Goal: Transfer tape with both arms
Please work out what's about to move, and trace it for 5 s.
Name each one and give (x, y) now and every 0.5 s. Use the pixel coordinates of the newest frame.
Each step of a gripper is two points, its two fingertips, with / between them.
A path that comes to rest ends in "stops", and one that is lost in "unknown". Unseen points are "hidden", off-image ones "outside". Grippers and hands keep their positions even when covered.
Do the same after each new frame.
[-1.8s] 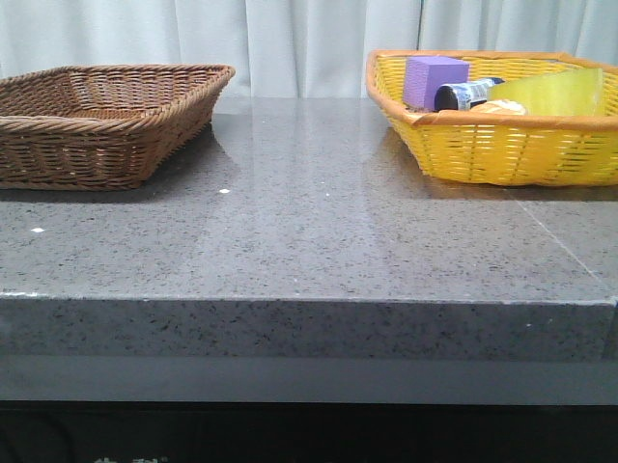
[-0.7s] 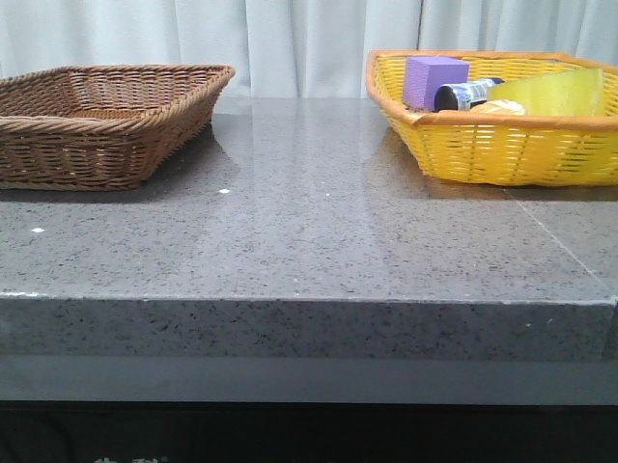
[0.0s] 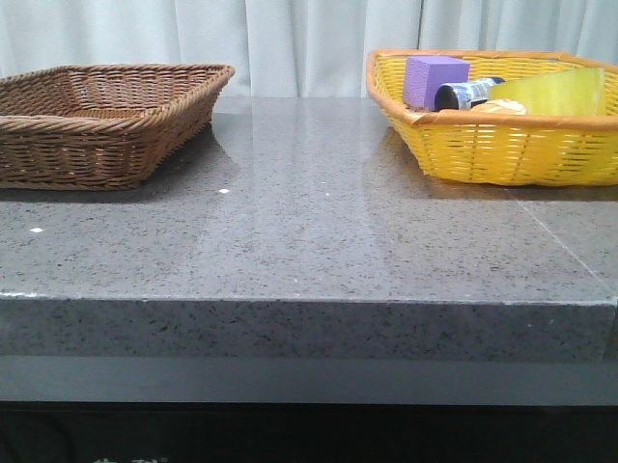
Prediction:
yellow tape roll: (548, 101) (548, 101) (548, 101) (548, 101) (548, 101) (548, 101) (548, 100) (548, 76) hidden (279, 176) (272, 192)
robot's right gripper: outside outside outside outside (556, 26)/(614, 37) (555, 72)/(613, 81) (564, 85)/(602, 91) (573, 85)/(598, 89) outside (341, 66)/(368, 69) (304, 153)/(331, 153)

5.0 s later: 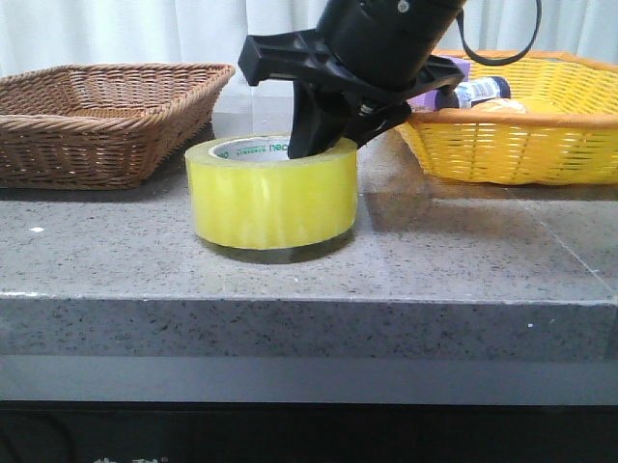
yellow tape roll: (272, 192) (271, 198) (270, 200) (270, 200) (270, 200) (270, 200) (270, 200) (279, 201) (290, 194) (296, 155) (223, 29)
robot's left gripper: outside outside outside outside outside (154, 126)/(234, 111) (189, 156)/(264, 147) (198, 178)/(270, 171) (221, 176)/(243, 174) (225, 134)/(245, 131) outside
robot's right gripper: (304, 153)/(331, 153) (290, 27)/(335, 36) outside outside outside stops

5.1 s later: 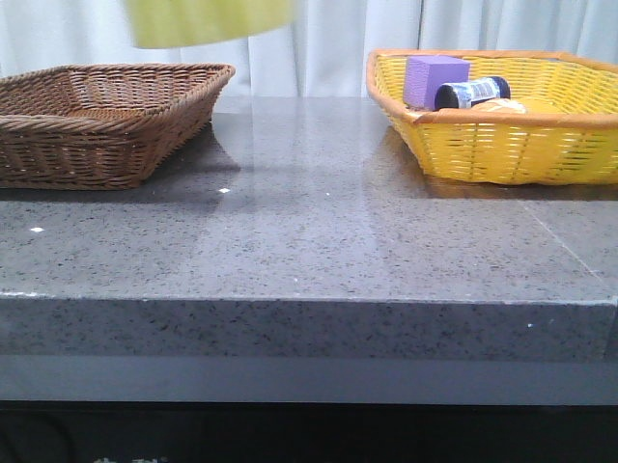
yellow tape roll: (210, 7) (60, 48) (73, 93) (76, 116) stops
robot's left gripper: outside outside/(4, 25) (14, 81)/(34, 80) (6, 58)/(33, 56) outside outside stops

